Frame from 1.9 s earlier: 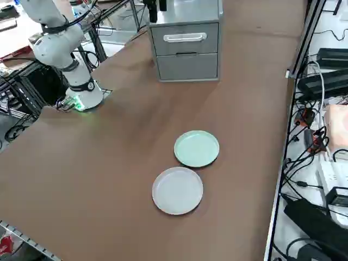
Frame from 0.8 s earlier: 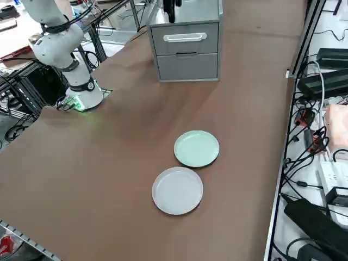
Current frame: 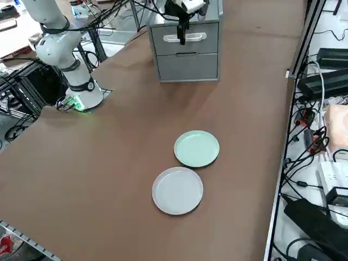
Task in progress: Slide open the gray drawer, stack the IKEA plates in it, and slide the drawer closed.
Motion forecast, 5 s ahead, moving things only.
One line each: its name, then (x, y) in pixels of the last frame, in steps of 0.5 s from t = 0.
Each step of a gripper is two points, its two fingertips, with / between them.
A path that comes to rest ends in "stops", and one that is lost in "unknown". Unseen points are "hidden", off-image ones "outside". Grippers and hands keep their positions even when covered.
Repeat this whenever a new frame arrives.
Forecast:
gray drawer with white handle: (185, 39) (185, 39) (185, 39) (185, 39) (184, 42) (184, 45) (182, 49) (181, 52) (181, 53) stops
gripper: (183, 44)/(187, 28) (184, 47)/(187, 31) (183, 51)/(185, 34) (184, 54)/(186, 38) (185, 55)/(185, 39) (185, 63)/(184, 46) (182, 76)/(180, 58) (178, 84)/(175, 66) (178, 81)/(174, 61) (176, 103)/(177, 81) (170, 133)/(182, 116)

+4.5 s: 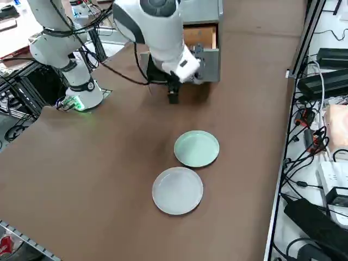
mint green plate: (196, 148) (196, 148) (196, 148) (196, 148) (196, 148) (196, 148) (196, 147) (194, 137) (192, 109) (189, 57) (184, 30)
gripper: (176, 103)/(177, 81) (170, 133)/(182, 116) (163, 146)/(181, 135) (162, 157)/(177, 149) (164, 161)/(178, 153) (171, 159)/(180, 153) (176, 157)/(176, 157) (176, 150)/(176, 150) (170, 123)/(170, 123) (166, 69)/(166, 69) (167, 41)/(167, 41)

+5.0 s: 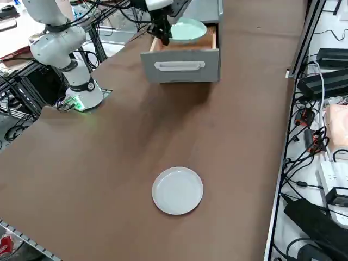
gripper: (167, 41)/(167, 41) (167, 40)/(167, 40) (174, 44)/(174, 44) (175, 49)/(176, 46) (171, 46)/(179, 33) (155, 90)/(166, 73) (139, 152)/(156, 135) (134, 198)/(154, 184) (133, 206)/(152, 196) (138, 203)/(156, 194) (141, 204)/(157, 197)

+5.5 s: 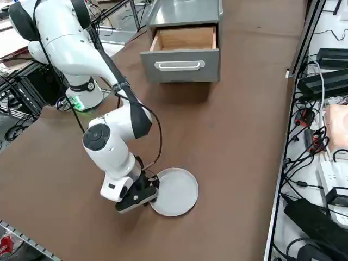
white plate: (173, 192) (175, 188) (175, 156) (174, 100) (172, 62) (170, 34) (170, 40) hidden hidden hidden hidden
gripper: (149, 202)/(152, 201) (152, 201)/(152, 201) (152, 176)/(152, 176) (158, 104)/(158, 104) (162, 50)/(162, 50) (159, 41)/(159, 41) (164, 44)/(164, 44) (170, 47)/(170, 46) (170, 50)/(173, 46) (169, 44)/(178, 34) (164, 53)/(171, 42)

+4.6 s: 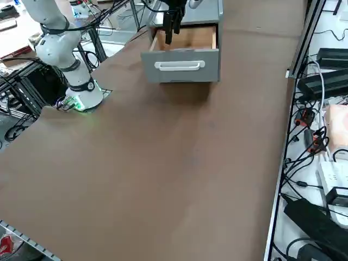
gray drawer with white handle: (181, 55) (181, 55) (181, 55) (181, 55) (182, 51) (183, 47) (184, 42) (185, 39) stops
gripper: (168, 43)/(177, 33) (165, 58)/(170, 48) (171, 80)/(172, 77) (174, 82)/(174, 82) (180, 73)/(180, 73) (184, 61)/(184, 61) (184, 54)/(184, 54) (185, 48)/(185, 48) (186, 48)/(186, 48) (188, 44)/(190, 40) (175, 47)/(185, 36)

